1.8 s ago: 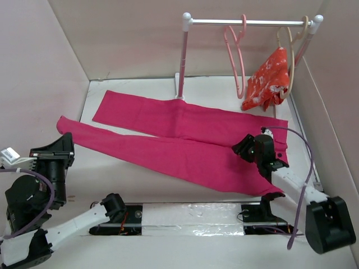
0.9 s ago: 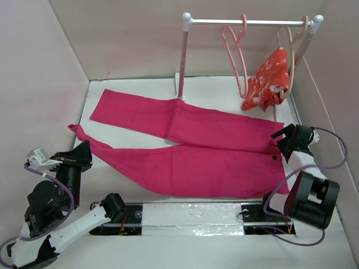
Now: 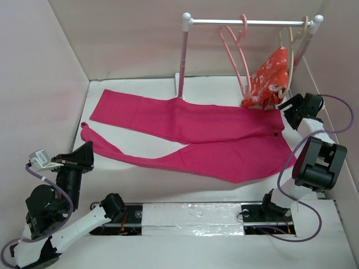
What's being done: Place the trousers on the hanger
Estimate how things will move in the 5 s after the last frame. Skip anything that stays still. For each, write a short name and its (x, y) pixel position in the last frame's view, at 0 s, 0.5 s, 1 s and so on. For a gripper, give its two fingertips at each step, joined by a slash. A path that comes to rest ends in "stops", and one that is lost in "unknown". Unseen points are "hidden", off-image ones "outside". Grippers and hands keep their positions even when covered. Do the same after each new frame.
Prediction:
magenta trousers: (195, 137) (192, 141) (192, 141) (193, 140) (194, 140) (194, 140) (198, 140) (198, 143) (201, 142) (203, 139) (198, 130)
robot's left gripper: (89, 141)/(91, 140) (93, 140)/(95, 140) (94, 140)/(95, 140) (96, 141)/(98, 140) (98, 140)/(99, 140) (97, 140)/(99, 140) (95, 140)/(96, 139) (80, 141)/(81, 140) (98, 133)/(99, 131) (118, 125)/(119, 123) (82, 128)/(83, 126)
robot's right gripper: (280, 107)/(288, 120) (284, 151)/(285, 153) (283, 155)/(287, 171) (284, 165)/(284, 165) (293, 155)/(295, 167) (289, 165)/(289, 170) (305, 157)/(305, 157) (316, 152)/(316, 152) (300, 137)/(300, 137) (295, 121)/(295, 121) (292, 122)/(292, 122)

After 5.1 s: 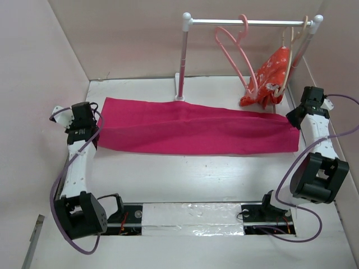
magenta trousers: (196, 128) (199, 124) (197, 123) (197, 122) (197, 121) (197, 121) (197, 121) (197, 122) (199, 131) (193, 145) (193, 144)
robot's left gripper: (84, 128)/(85, 126) (88, 109)/(89, 107) (94, 101)/(95, 99) (100, 88)/(105, 83) (96, 105)/(106, 95) (106, 137)/(116, 121) (112, 137)/(120, 123) (116, 127)/(117, 126) (109, 132)/(109, 131) (102, 140)/(107, 130) (169, 131)/(171, 131)
robot's right gripper: (292, 122)/(292, 122) (293, 113)/(293, 113) (289, 109)/(289, 109) (287, 103)/(287, 104) (277, 104)/(283, 117) (268, 133)/(269, 135) (266, 137)/(267, 147) (266, 139)/(266, 139) (270, 148)/(270, 148) (276, 144)/(280, 160) (285, 144)/(285, 161)

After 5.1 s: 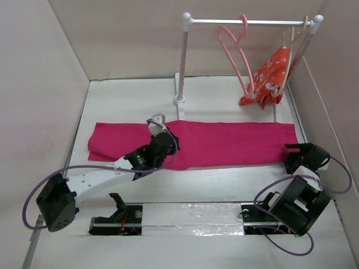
magenta trousers: (193, 144) (191, 144) (177, 148) (164, 147) (176, 142) (188, 145) (184, 150) (164, 155) stops
robot's left gripper: (176, 138)/(177, 137) (180, 146)/(181, 146) (176, 155)/(177, 155) (178, 161)/(180, 161) (205, 164)/(206, 164) (191, 155)/(198, 154) (137, 122)/(143, 119) (122, 122)/(134, 115) (149, 142)/(162, 135) (136, 149)/(145, 139) (128, 145)/(134, 138)
robot's right gripper: (286, 145)/(285, 160) (287, 151)/(287, 152) (248, 138)/(249, 138) (222, 124)/(223, 124) (224, 99)/(224, 99) (215, 97)/(215, 98) (174, 108)/(175, 108) (128, 157)/(144, 153) (184, 165)/(190, 165) (194, 187)/(194, 187) (197, 175)/(207, 176)

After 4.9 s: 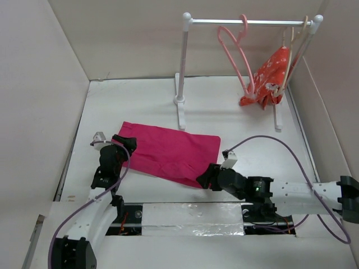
magenta trousers: (164, 155) (164, 155) (163, 148) stops
pink plastic hanger: (238, 55) (238, 55) (237, 55) (237, 54) (237, 54) (237, 54) (237, 54) (238, 54) (245, 50) (238, 80) (225, 120)
robot's left gripper: (127, 146)/(134, 138) (171, 149)/(180, 149) (187, 172)/(196, 174) (192, 158)/(197, 158) (163, 150)/(167, 148) (169, 139)/(172, 138) (176, 134)/(181, 135) (173, 133)/(183, 135) (173, 133)/(183, 136) (172, 134)/(185, 136) (198, 115)/(211, 117)
robot's right gripper: (197, 178)/(206, 178) (215, 153)/(220, 155) (211, 135)/(212, 136) (197, 155)/(197, 155) (199, 161)/(199, 161) (198, 146)/(199, 146) (244, 71)/(257, 74) (244, 78)/(248, 79) (247, 76)/(247, 76) (245, 99)/(245, 99) (229, 145)/(229, 145)

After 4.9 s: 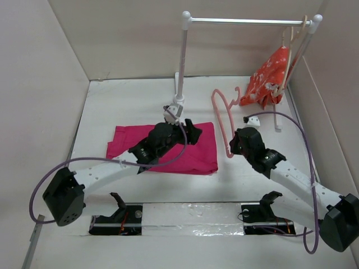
magenta trousers: (163, 149) (163, 149) (163, 149) (163, 149) (163, 149) (163, 149) (170, 149) (182, 148) (196, 148) stops
pink plastic hanger: (225, 118) (225, 123) (224, 126) (227, 131) (223, 142) (218, 145) (213, 146) (208, 147) (200, 149) (199, 145) (201, 140)
robot's left gripper: (189, 127)/(201, 129) (222, 105)/(238, 108) (231, 108)/(245, 112) (229, 109)/(231, 109) (214, 126)/(216, 126) (203, 133)/(205, 132) (198, 134)/(200, 134) (193, 137)/(195, 137) (183, 137)/(185, 137) (185, 132)/(187, 132) (198, 124)/(200, 125)
robot's right gripper: (231, 142)/(231, 142) (228, 150)/(228, 150) (227, 150)/(227, 150) (226, 151)/(230, 151) (230, 149)/(231, 149) (219, 146)/(225, 147) (212, 150)/(212, 150) (234, 141)/(234, 141) (251, 143)/(251, 143) (249, 144)/(249, 144) (237, 135)/(248, 137)

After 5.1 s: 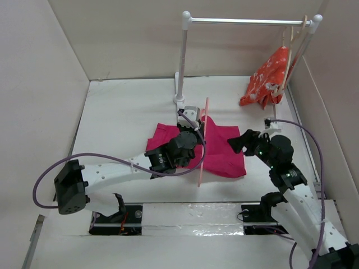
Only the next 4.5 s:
magenta trousers: (198, 146) (197, 146) (197, 145) (203, 130) (227, 96) (218, 97) (225, 93) (230, 89) (228, 86) (228, 84)
pink plastic hanger: (203, 139) (205, 133) (206, 128) (211, 108) (227, 64) (228, 62) (234, 58) stops
robot's left gripper: (201, 122)/(204, 122) (207, 120)/(209, 120) (212, 101)/(223, 103) (173, 72)/(197, 73) (154, 125)/(172, 126) (151, 133)/(168, 134) (149, 133)/(167, 133) (150, 133)/(167, 134) stops
robot's right gripper: (227, 140)/(238, 140) (195, 157)/(199, 157) (197, 147)/(198, 147) (202, 117)/(203, 117) (215, 73)/(215, 74) (218, 71)/(218, 73) (230, 60)/(230, 61) (227, 62)/(228, 70) (229, 96)/(239, 98) (229, 151)/(240, 146)

